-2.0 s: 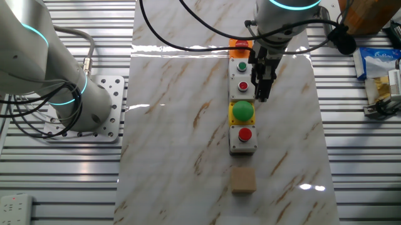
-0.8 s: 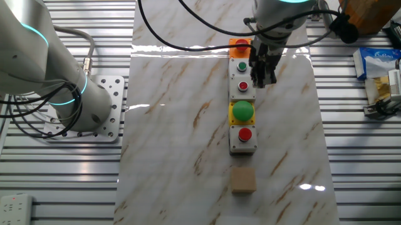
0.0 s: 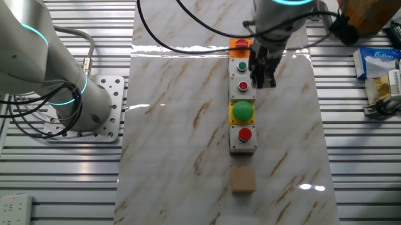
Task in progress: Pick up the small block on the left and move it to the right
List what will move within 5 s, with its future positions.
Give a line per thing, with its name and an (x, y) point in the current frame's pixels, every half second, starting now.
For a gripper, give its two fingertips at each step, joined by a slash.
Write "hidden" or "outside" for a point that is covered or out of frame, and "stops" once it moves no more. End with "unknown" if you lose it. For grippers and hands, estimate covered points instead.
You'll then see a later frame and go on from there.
gripper: (255, 87)/(255, 87) (250, 111)/(250, 111) (250, 142)/(250, 142) (256, 169)/(256, 169) (255, 171)/(255, 171) (256, 178)/(257, 181) (253, 173)/(257, 186) (251, 166)/(258, 194) (250, 160)/(255, 197) (249, 162)/(254, 196) (248, 167)/(252, 192)

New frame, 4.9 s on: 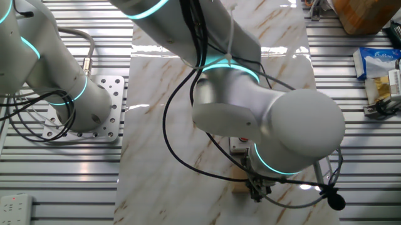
small wooden block: (243, 179) (242, 180) (244, 176) (246, 168) (251, 151) (257, 119) (256, 91) (249, 63) (248, 58) stops
gripper: (248, 165)/(252, 193) (247, 171)/(250, 192) (246, 169)/(250, 191) (251, 163)/(256, 186) (261, 141)/(265, 163) (267, 109)/(269, 129) (269, 72)/(270, 91) (256, 50)/(256, 67) stops

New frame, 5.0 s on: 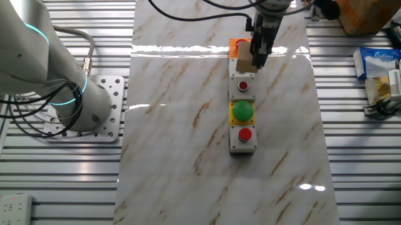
small wooden block: (247, 58) (248, 58) (248, 59) (248, 59) (247, 58) (250, 48) (252, 32) (251, 18) (250, 11) (246, 8) (243, 18)
gripper: (256, 50)/(255, 66) (256, 49)/(256, 66) (254, 49)/(258, 67) (254, 49)/(259, 66) (253, 47)/(258, 64) (255, 36)/(259, 52) (259, 22)/(262, 37) (258, 10)/(260, 25) (256, 4)/(257, 17) (252, 3)/(253, 16) (250, 11)/(251, 24)

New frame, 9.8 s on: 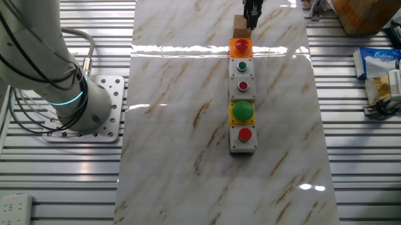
gripper: (247, 19)/(249, 32) (247, 19)/(249, 32) (250, 9)/(251, 26) (249, 8)/(251, 25) (247, 17)/(248, 26) (241, 33)/(241, 33) (241, 52)/(241, 52) stops

